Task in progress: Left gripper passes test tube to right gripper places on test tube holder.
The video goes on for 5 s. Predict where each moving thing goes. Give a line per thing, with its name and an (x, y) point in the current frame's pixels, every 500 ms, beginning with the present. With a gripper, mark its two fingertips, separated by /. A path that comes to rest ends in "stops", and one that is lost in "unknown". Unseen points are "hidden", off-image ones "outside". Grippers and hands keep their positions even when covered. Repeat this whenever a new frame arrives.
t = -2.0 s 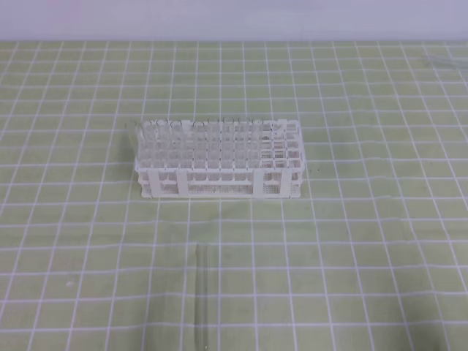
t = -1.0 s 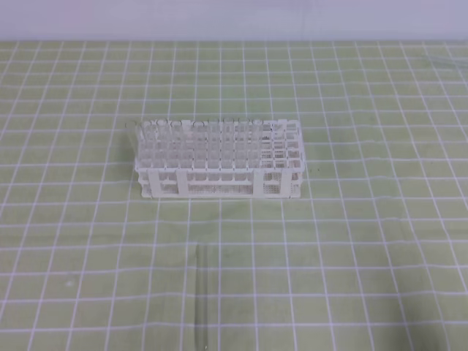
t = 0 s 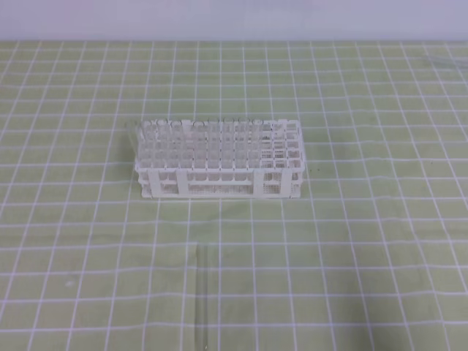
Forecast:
left gripper: outside outside outside outside (221, 289)/(260, 300) (214, 299)/(254, 310) (196, 313)/(236, 323) (186, 310)/(223, 320) (188, 323)/(223, 334) (194, 329)/(216, 336) (198, 323)/(213, 328)

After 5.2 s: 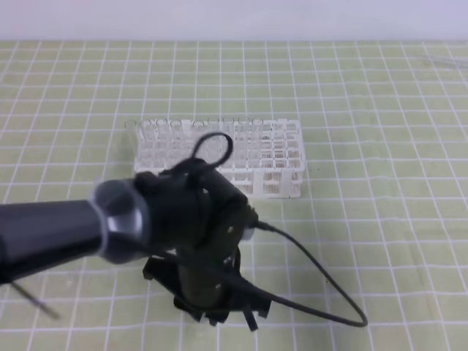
clear glass test tube: (207, 287) (213, 183) (143, 193) (107, 219) (89, 210) (131, 208) (195, 212) (201, 212) (202, 212) stops
left gripper: (198, 319)/(213, 323) (197, 224)/(212, 237) (147, 243)/(164, 259) (131, 263)/(150, 282) (120, 251)/(140, 269) (150, 247)/(168, 265) (195, 249)/(211, 266) (200, 249)/(216, 266) stops
right gripper: outside (456, 237)/(458, 223) (392, 219)/(393, 204) (321, 187)/(322, 172) (288, 203)/(294, 187) (266, 209)/(288, 182) (245, 206)/(287, 164) (184, 192)/(230, 152) (176, 185)/(221, 149) (169, 183)/(209, 150) (161, 180)/(197, 151)

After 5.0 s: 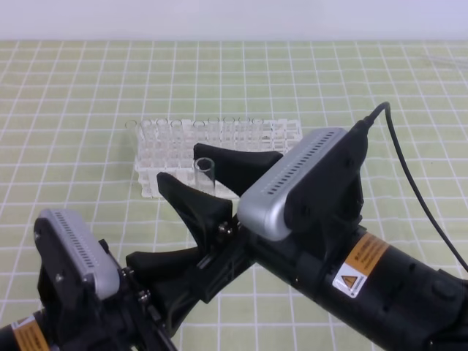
clear glass test tube: (205, 213) (208, 210) (208, 210) (220, 206) (240, 202) (262, 199) (307, 174) (350, 150) (359, 136) (333, 101) (308, 88)
left gripper: (203, 250)/(218, 267) (204, 249)/(218, 266) (204, 246)/(218, 270) (197, 238)/(217, 278) (144, 264)/(164, 298) (81, 300)/(97, 321) (55, 319)/(68, 334) stops
right gripper: (160, 180)/(197, 151) (167, 175)/(187, 158) (168, 174)/(184, 159) (180, 167)/(197, 154) (201, 162)/(218, 149) (222, 158)/(239, 144) (273, 129)/(291, 117) (320, 100)/(337, 90) (330, 85)/(348, 76) (311, 52)/(328, 44) (289, 43)/(304, 35)

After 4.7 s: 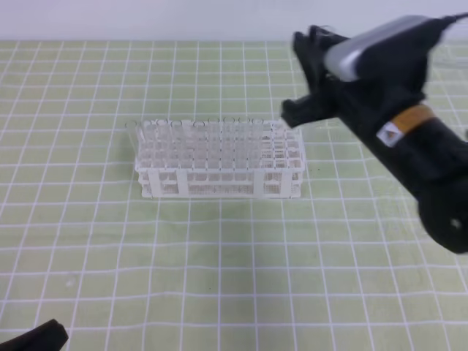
clear glass test tube: (316, 87) (303, 89) (290, 98) (278, 106) (265, 115) (265, 120) (264, 126) (264, 126) (263, 127) (270, 146) (272, 154)
right gripper: (296, 39)/(312, 31) (284, 45)/(298, 37) (271, 56)/(284, 48) (258, 67)/(271, 59) (245, 78)/(257, 70) (244, 86)/(256, 78) (244, 94)/(254, 86) (244, 92)/(254, 85) (244, 94)/(254, 86) (246, 89)/(259, 80) (248, 84)/(262, 74)

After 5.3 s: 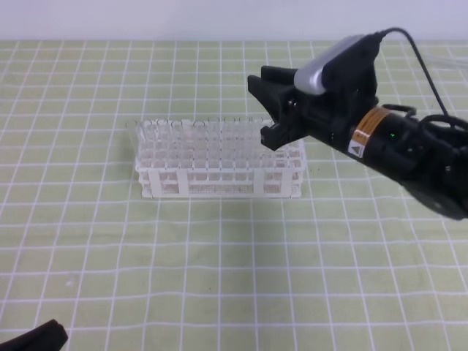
right gripper: (249, 81)/(263, 71) (304, 128)/(319, 111) (376, 195)/(391, 170) outside outside outside outside outside outside outside outside

